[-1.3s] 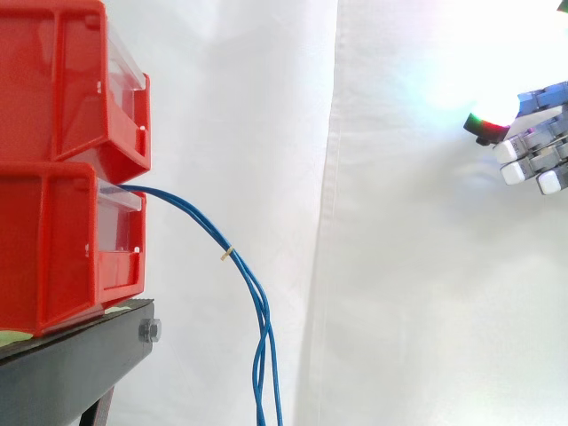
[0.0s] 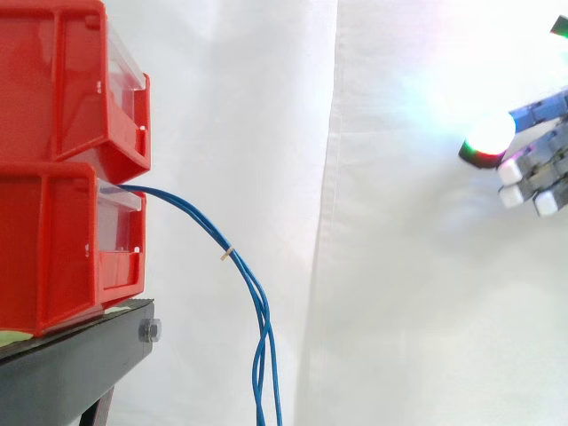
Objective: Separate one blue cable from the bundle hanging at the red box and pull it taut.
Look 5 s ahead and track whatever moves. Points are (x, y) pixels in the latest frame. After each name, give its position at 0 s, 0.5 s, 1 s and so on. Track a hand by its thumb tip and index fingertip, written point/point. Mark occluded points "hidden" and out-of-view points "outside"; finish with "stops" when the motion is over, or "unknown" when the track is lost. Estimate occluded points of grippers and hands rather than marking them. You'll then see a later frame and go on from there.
blue cable with tape marker: (268, 324) (268, 324) (268, 324) (268, 324) (270, 324) (274, 321) (290, 306) (302, 292) (307, 286) (312, 281) (319, 269)
blue cable: (263, 326) (263, 326) (263, 326) (263, 326) (266, 326) (272, 324) (289, 310) (301, 297) (305, 291) (309, 285) (315, 274)
blue cable: (265, 330) (265, 330) (265, 330) (265, 330) (267, 330) (272, 328) (290, 314) (303, 301) (308, 295) (313, 290) (318, 279)
robot hand with glowing fingertips: (547, 52)/(490, 127) (481, 134)/(417, 203) (415, 216)/(344, 279) (350, 297)/(272, 355) (335, 281)/(244, 350) (323, 268)/(225, 342) (324, 249)/(241, 305) (323, 220)/(253, 267) (319, 224)/(259, 262) (309, 235)/(262, 259) (305, 224)/(266, 244)

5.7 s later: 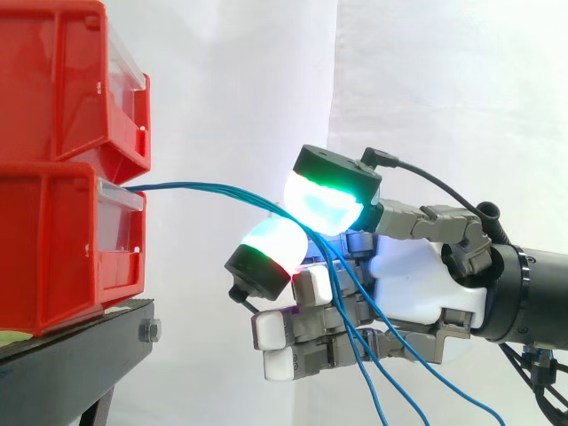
blue cable with tape marker: (334, 250) (339, 245) (348, 233) (357, 210) (357, 198) (351, 185) (351, 189) (351, 193) (348, 205) (343, 216) (342, 202)
blue cable: (328, 257) (335, 251) (344, 236) (353, 212) (354, 202) (348, 190) (347, 193) (349, 199) (346, 209) (341, 219) (339, 205)
blue cable: (330, 263) (338, 253) (348, 238) (357, 214) (358, 205) (352, 193) (351, 197) (351, 201) (349, 211) (344, 222) (343, 208)
robot hand with glowing fingertips: (311, 214)/(281, 232) (314, 214)/(284, 232) (318, 199)/(288, 217) (343, 188)/(302, 200) (344, 176)/(304, 190) (329, 150)/(301, 180) (333, 163)/(304, 181) (340, 171)/(304, 187) (323, 160)/(299, 196) (321, 180)/(295, 203) (311, 170)/(292, 193)

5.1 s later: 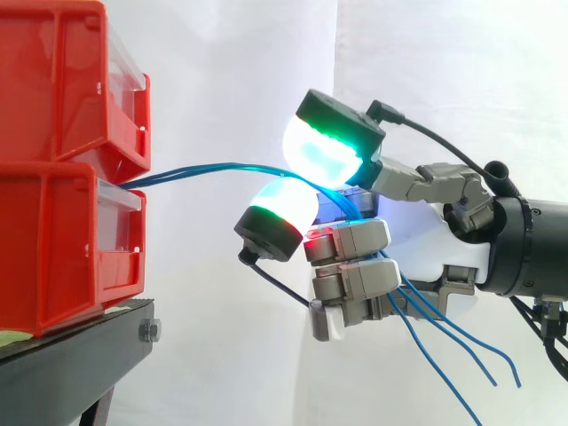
blue cable with tape marker: (342, 198) (343, 196) (340, 193) (338, 192) (337, 188) (334, 187) (334, 195) (333, 199) (332, 193) (330, 195) (331, 208)
blue cable: (339, 201) (342, 200) (338, 197) (336, 202) (336, 208) (333, 205) (333, 211) (332, 215) (330, 209) (329, 206) (330, 215)
blue cable: (343, 204) (345, 202) (343, 199) (340, 198) (339, 195) (337, 194) (336, 201) (335, 205) (334, 200) (332, 203) (331, 218)
robot hand with glowing fingertips: (309, 166)/(291, 190) (317, 171)/(290, 186) (301, 140)/(286, 182) (306, 167)/(285, 180) (312, 159)/(282, 179) (308, 135)/(274, 176) (310, 164)/(272, 180) (312, 179)/(271, 183) (305, 154)/(271, 179) (301, 164)/(272, 177) (313, 183)/(275, 189)

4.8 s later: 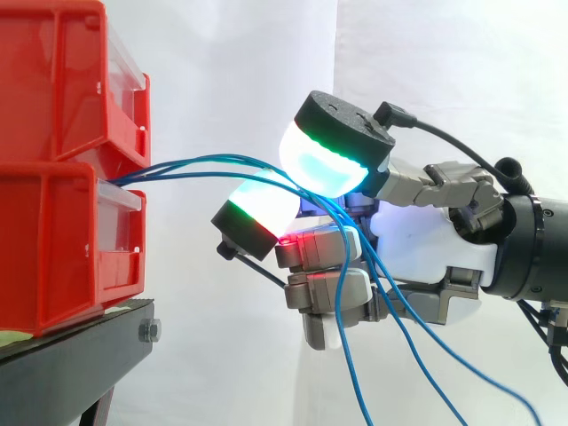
blue cable with tape marker: (330, 201) (333, 217) (334, 223) (332, 237) (337, 230) (348, 209) (357, 191) (356, 181) (351, 153) (342, 143) (342, 156)
blue cable: (329, 210) (331, 223) (331, 226) (330, 240) (335, 232) (345, 211) (352, 198) (354, 210) (284, 259) (228, 306) (239, 310)
blue cable: (330, 212) (331, 226) (296, 256) (294, 266) (283, 277) (266, 287) (260, 289) (251, 296) (228, 305) (226, 312) (238, 314)
robot hand with glowing fingertips: (308, 175)/(272, 181) (321, 194)/(278, 201) (311, 183)/(277, 206) (311, 208)/(275, 217) (332, 216)/(287, 214) (366, 214)/(309, 202) (375, 182)/(324, 193) (376, 184)/(322, 180) (356, 144)/(314, 156) (335, 120)/(308, 144) (337, 133)/(309, 155)

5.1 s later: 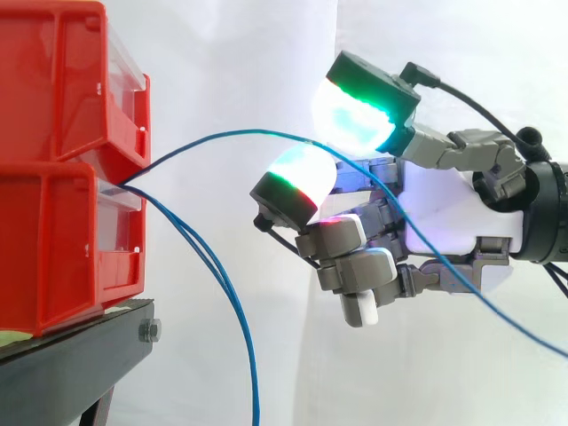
blue cable with tape marker: (343, 158) (342, 161) (348, 170) (346, 175) (346, 175) (346, 176) (346, 180) (346, 184) (350, 185) (350, 191) (351, 191)
robot hand with glowing fingertips: (338, 134)/(309, 157) (327, 139)/(309, 159) (336, 139)/(311, 168) (338, 152)/(312, 171) (340, 152)/(313, 172) (341, 151)/(313, 173) (340, 156)/(314, 176) (338, 162)/(314, 178) (340, 164)/(317, 182) (342, 169)/(320, 188) (342, 170)/(320, 188)

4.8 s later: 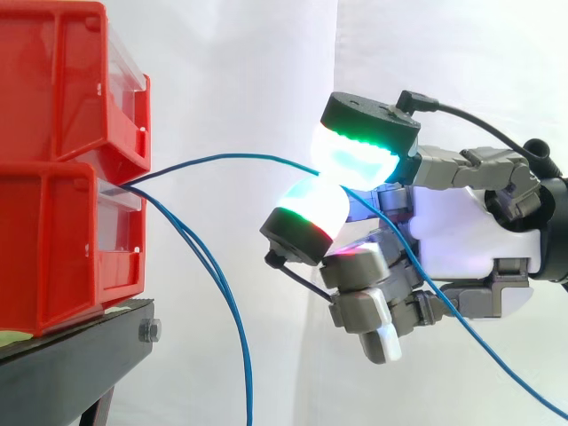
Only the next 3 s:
blue cable with tape marker: (350, 192) (353, 191) (356, 198) (358, 202) (358, 202) (358, 215) (358, 216)
robot hand with glowing fingertips: (342, 170)/(320, 188) (342, 169)/(320, 189) (345, 176)/(323, 196) (347, 181)/(324, 201) (346, 181)/(324, 202) (350, 193)/(326, 214) (350, 195)/(326, 215)

